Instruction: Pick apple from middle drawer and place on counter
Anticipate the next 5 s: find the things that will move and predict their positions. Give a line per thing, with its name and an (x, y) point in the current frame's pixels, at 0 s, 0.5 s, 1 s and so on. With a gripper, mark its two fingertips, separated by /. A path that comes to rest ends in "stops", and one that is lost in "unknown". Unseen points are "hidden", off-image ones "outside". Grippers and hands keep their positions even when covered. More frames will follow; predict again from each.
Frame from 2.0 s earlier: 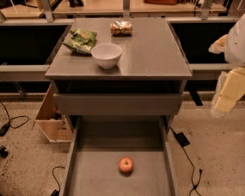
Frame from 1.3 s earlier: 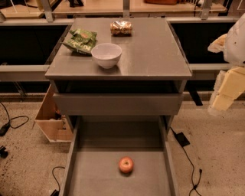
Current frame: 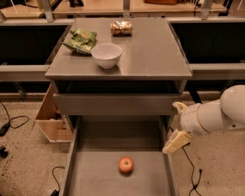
red apple: (126, 165) (126, 165) (126, 165) (126, 165) (126, 165) (126, 165) (126, 165) (126, 165) (126, 165) (124, 163) (124, 158)
robot gripper with yellow fingers: (164, 152)/(173, 104) (164, 147)/(174, 100) (155, 150)/(166, 106) (143, 155)/(154, 117) (132, 167)/(140, 131) (131, 172)/(138, 135) (129, 176)/(134, 140) (127, 179)/(129, 145) (124, 180)/(124, 150) (120, 175)/(121, 153) (119, 168)/(120, 150)

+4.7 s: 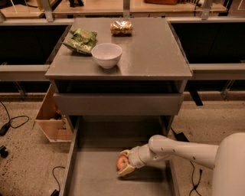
red apple: (124, 163) (125, 156) (129, 136) (133, 108) (137, 75) (142, 52) (144, 46) (145, 41) (145, 37) (146, 37) (149, 44)
robot gripper with yellow fingers: (119, 174)/(121, 154) (120, 165)/(120, 148) (123, 147)/(123, 129) (126, 119)/(127, 101) (129, 84)/(131, 68) (131, 58)/(135, 45) (132, 51)/(136, 40) (132, 45)/(137, 35) (132, 39)/(137, 31) (134, 37)/(139, 31) (137, 43)/(142, 38)

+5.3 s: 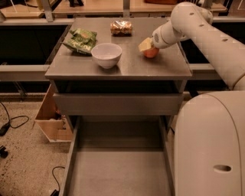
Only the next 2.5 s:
robot gripper with yellow fingers: (139, 48)/(144, 42) (139, 49)/(144, 43) (139, 49)/(144, 43) (136, 51)/(147, 40) (134, 46)/(152, 33) (134, 39)/(155, 26)

